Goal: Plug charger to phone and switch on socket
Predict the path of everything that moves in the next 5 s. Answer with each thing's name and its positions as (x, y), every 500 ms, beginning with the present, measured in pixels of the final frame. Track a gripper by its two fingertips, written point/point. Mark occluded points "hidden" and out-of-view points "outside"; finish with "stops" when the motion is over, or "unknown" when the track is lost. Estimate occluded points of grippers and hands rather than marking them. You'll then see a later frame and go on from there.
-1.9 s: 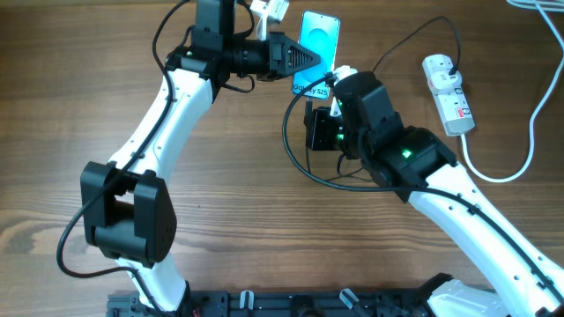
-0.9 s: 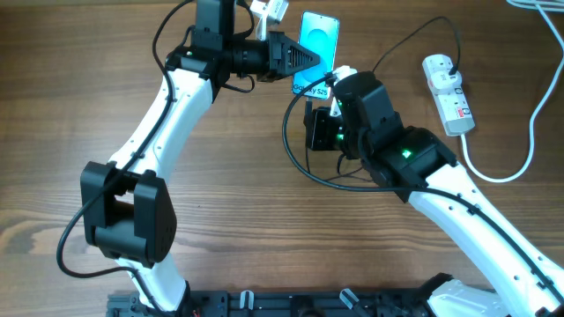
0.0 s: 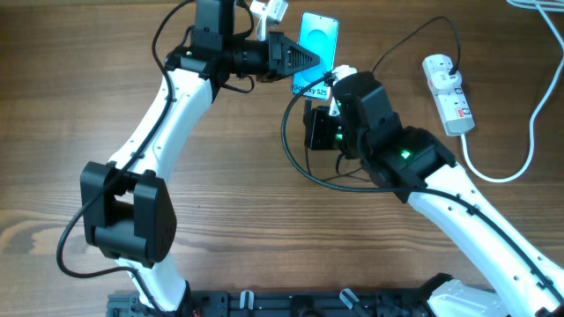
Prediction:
Galaxy phone with turquoise screen: (316, 55) (313, 53) (310, 51) (308, 50) (308, 50) (311, 54) (311, 66) (300, 86) (300, 110) (300, 117) (299, 120)
black charger cable plug: (308, 105) (306, 102) (304, 100) (303, 99) (303, 98) (304, 101) (304, 112) (299, 128) (300, 147) (301, 152) (299, 156)
robot's left gripper: (317, 62)/(318, 62) (314, 60)/(315, 60) (312, 58)/(312, 57) (311, 57)/(312, 57) (311, 58)/(312, 57) (319, 68)/(319, 67) (317, 67)/(318, 66) (299, 89)/(299, 89) (304, 115)/(305, 115) (304, 124)/(305, 124) (299, 126)/(302, 125)
robot's right gripper: (308, 117)/(308, 117) (306, 112)/(307, 112) (304, 108)/(305, 108) (304, 108)/(304, 108) (303, 108)/(305, 108) (310, 82)/(314, 82) (306, 81)/(326, 83) (343, 102)/(389, 113) (367, 117)/(412, 134) (366, 125)/(411, 141) (365, 127)/(411, 143)

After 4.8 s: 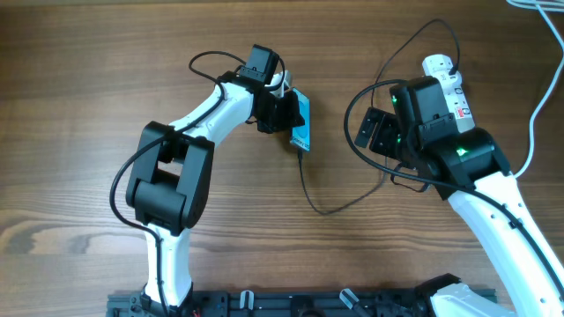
robot's left gripper: (302, 124)/(303, 124) (296, 127)/(299, 126) (288, 126)/(295, 124) (280, 124)/(292, 123) (274, 123)/(292, 122) (261, 119)/(298, 117) (235, 94)/(283, 92) (230, 109)/(278, 107) stops
robot's right gripper: (365, 126)/(411, 142) (365, 127)/(411, 143) (365, 127)/(411, 143) (365, 127)/(411, 143) (365, 127)/(411, 143) (370, 126)/(415, 143) (446, 71)/(483, 100) (487, 73)/(517, 110) (485, 91)/(508, 125) (477, 93)/(499, 127) (465, 92)/(486, 125)

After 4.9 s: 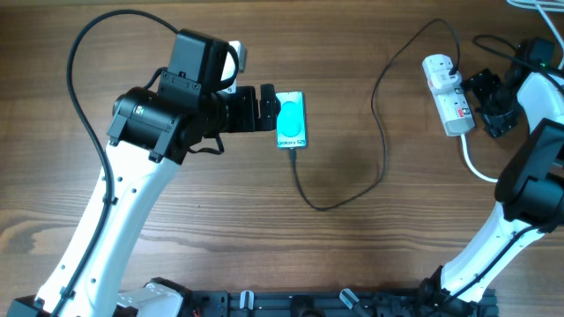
robot's right gripper: (465, 93)/(486, 125) (465, 91)/(485, 124) (461, 89)/(482, 121) (461, 89)/(482, 121) (460, 89)/(483, 121) (458, 91)/(481, 122) (452, 97)/(476, 128) (502, 86)/(526, 128) (487, 120)/(526, 159) (489, 165)/(511, 211) (507, 161)/(493, 214)

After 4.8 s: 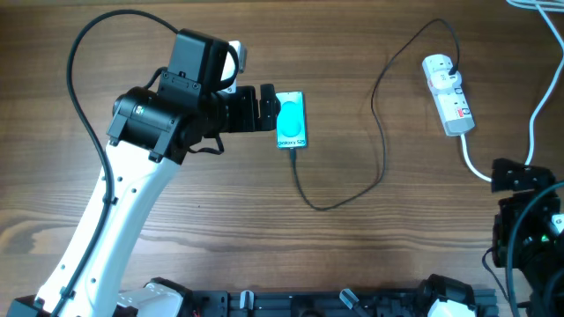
robot's right gripper: (499, 161)/(500, 214) (501, 194)/(485, 249) (470, 200)/(469, 250) (434, 157)/(470, 169) (417, 161)/(462, 163) (404, 164)/(448, 161) (399, 165)/(448, 158) (403, 164)/(452, 158) (411, 162)/(460, 160) stops

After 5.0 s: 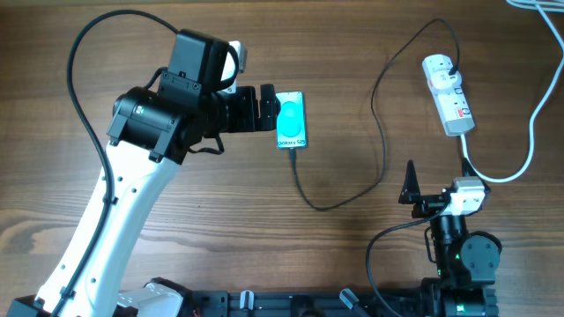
robot's left gripper: (230, 109)/(278, 107) (230, 109)/(278, 107) (230, 109)/(278, 107) (230, 109)/(278, 107) (217, 113)/(266, 110) (173, 143)/(219, 132) (139, 176)/(184, 163) (142, 166)/(190, 166) (149, 160)/(196, 165) stops

